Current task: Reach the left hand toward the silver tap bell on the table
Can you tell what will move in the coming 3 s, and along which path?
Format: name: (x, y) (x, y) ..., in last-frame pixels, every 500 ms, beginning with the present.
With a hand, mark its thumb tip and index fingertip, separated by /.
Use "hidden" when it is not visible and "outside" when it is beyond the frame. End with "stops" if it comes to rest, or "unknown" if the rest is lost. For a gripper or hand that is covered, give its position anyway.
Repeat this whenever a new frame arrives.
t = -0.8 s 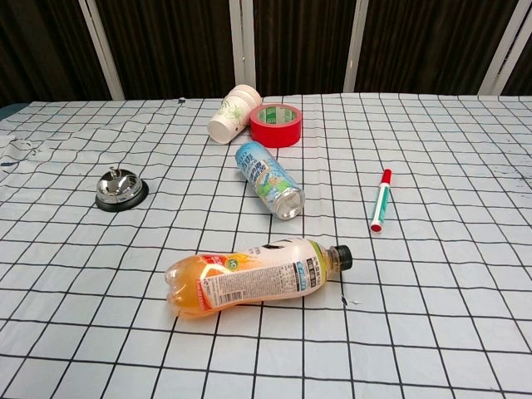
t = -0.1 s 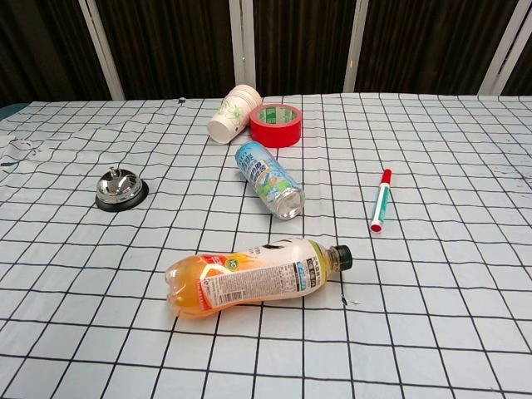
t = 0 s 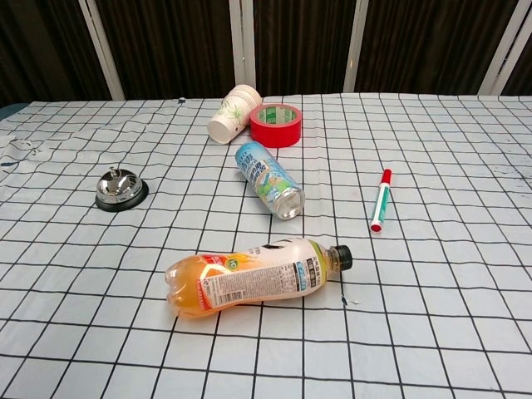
left robot hand: outside outside outside (84, 170)/(130, 143) (120, 186)/(160, 164) (123, 187)/(164, 164) (39, 115)/(91, 81)

